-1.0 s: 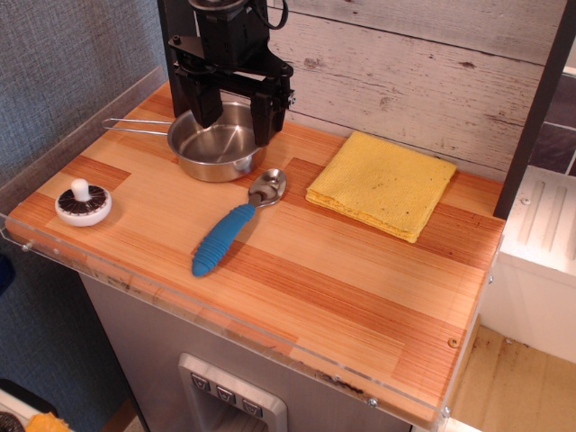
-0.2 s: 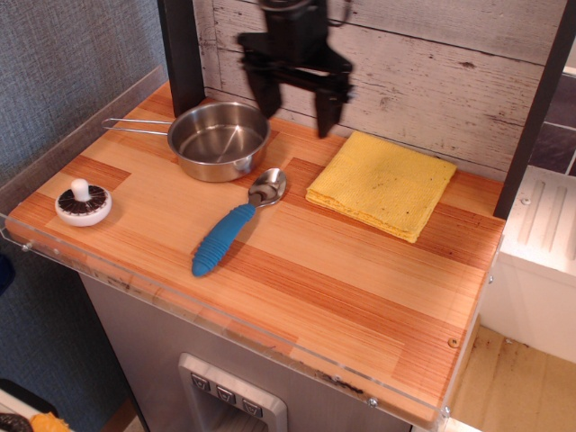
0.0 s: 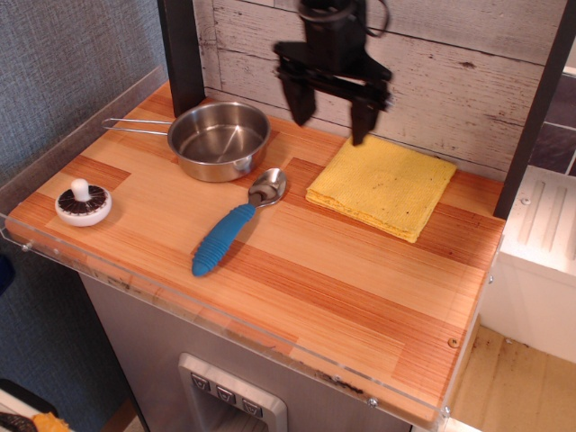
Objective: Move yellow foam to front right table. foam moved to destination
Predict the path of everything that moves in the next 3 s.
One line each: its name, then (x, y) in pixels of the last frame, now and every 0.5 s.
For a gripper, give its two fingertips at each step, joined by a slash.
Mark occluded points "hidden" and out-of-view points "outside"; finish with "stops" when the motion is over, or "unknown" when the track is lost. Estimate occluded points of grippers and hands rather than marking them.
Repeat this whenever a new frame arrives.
folded yellow cloth: (382, 185) (382, 185) (382, 185) (383, 197) (370, 258) (358, 306) (360, 305)
black robot gripper: (301, 124)/(356, 144) (320, 155)/(378, 172) (337, 175)/(393, 194) (344, 190)/(397, 211) (327, 239)/(382, 267) (313, 287)/(372, 325) (322, 256)/(387, 289)

